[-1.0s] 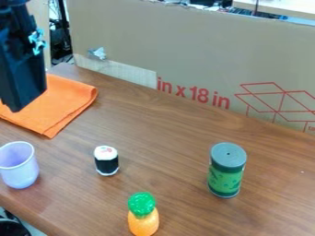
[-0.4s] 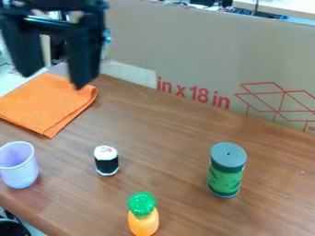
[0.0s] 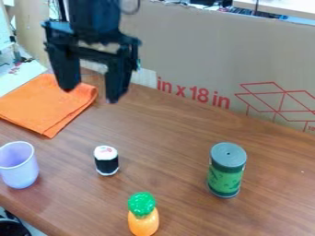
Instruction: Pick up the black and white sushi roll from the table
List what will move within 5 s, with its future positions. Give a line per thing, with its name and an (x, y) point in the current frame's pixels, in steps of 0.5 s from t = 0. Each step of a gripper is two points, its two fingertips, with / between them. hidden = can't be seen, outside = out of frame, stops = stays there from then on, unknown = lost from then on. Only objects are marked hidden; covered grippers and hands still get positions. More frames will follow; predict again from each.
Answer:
black and white sushi roll: (106, 161) (106, 161) (106, 161) (106, 161) (106, 161) (106, 161) (78, 131) (42, 94) (21, 72) hidden hidden
black robot gripper: (67, 90)/(113, 102) (79, 119)/(118, 132) (81, 139)/(117, 153) (80, 150)/(113, 165) (80, 157)/(112, 171) (81, 162)/(112, 174) (55, 135)/(83, 145) (21, 100)/(45, 108) (1, 79)/(23, 86) outside outside

